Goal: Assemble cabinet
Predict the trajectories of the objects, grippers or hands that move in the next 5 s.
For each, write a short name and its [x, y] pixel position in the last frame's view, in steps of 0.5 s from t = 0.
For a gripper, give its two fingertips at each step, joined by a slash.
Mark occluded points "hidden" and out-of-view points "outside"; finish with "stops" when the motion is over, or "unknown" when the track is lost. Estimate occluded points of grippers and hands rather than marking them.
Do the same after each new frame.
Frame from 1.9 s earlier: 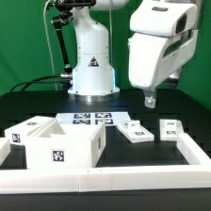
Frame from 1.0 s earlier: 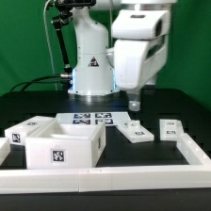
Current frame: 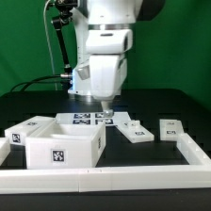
white cabinet body: [67, 145] [67, 145] [67, 145] [67, 145] [67, 143] [67, 142] [74, 144] [84, 146] [101, 147] [131, 149] [155, 150]
gripper: [108, 117]/[113, 105] [83, 123]/[93, 110] [83, 133]/[93, 118] [87, 136]/[95, 122] [90, 130]/[92, 128] [91, 129]/[91, 129] [93, 129]/[93, 129] [100, 131]/[100, 131] [113, 132]/[113, 132] [142, 135]/[142, 134] [164, 135]/[164, 135]

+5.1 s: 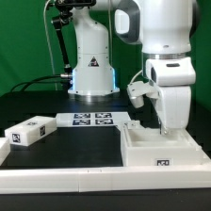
white cabinet door with handle: hidden hidden hidden hidden [171, 130] [171, 130] [171, 130] [171, 129] [170, 123] [165, 116] [161, 118]
gripper: [166, 135]/[166, 134] [167, 139]/[164, 132] [160, 126]/[156, 113] [164, 115]/[162, 104] [166, 117]/[167, 106] [172, 128]/[172, 116] [171, 128]/[171, 121] [171, 125]/[171, 124] [170, 118]/[170, 117] [161, 111]/[161, 110] [159, 114]/[158, 113]

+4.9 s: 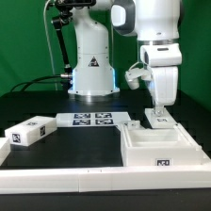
white cabinet door with handle: [161, 118] [160, 118] [160, 118] [160, 118] [161, 120] [163, 124] [163, 125] [166, 129] [170, 135] [172, 138] [171, 138]
gripper: [159, 114]/[159, 113] [159, 114]/[158, 113] [158, 114]/[158, 113] [158, 114]/[157, 113] [159, 116]/[158, 115] [161, 120]/[161, 119] [162, 121]/[161, 120] [165, 125]/[164, 124] [168, 132]/[167, 131] [170, 134]/[169, 133] [168, 124]/[164, 117]

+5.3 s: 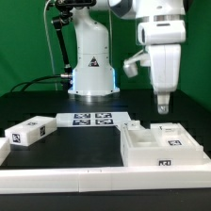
white cabinet door with handle: [135, 132] [135, 132] [135, 132] [135, 132] [135, 132] [135, 131] [134, 130] [133, 125] [131, 118] [128, 118] [129, 119]
gripper: [160, 106]/[156, 99] [147, 105]/[139, 97] [146, 110]/[132, 102] [144, 118]/[129, 108] [141, 127]/[127, 115] [137, 128]/[130, 121] [134, 125]/[133, 124] [134, 119]/[133, 118] [131, 111]/[130, 110] [128, 111]/[128, 110] [130, 113]/[129, 112]

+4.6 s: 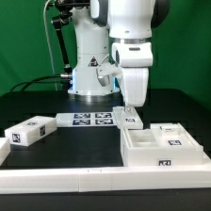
white cabinet door with handle: [128, 118] [130, 119] [133, 119] [134, 120] [134, 122] [134, 124] [135, 124] [136, 125] [140, 129] [143, 137] [143, 138]
gripper: [128, 112]/[128, 111] [130, 113]/[130, 112] [134, 113]/[134, 112] [133, 114]/[133, 113] [134, 115]/[134, 114] [133, 118]/[132, 117] [135, 117]/[134, 116] [134, 119]/[134, 118] [140, 123]/[139, 122] [144, 132]/[143, 131] [142, 134]/[142, 132]

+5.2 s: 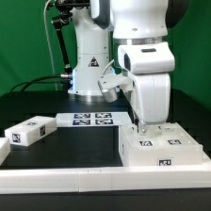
gripper: [142, 133]/[140, 131] [137, 120]/[131, 111] [139, 104]/[144, 100] [137, 107]/[143, 103] [130, 108]/[154, 102] [130, 108]/[163, 102] [126, 119]/[162, 114] [122, 127]/[158, 121] [123, 130]/[159, 125] [123, 141]/[160, 136] [123, 141]/[160, 137]

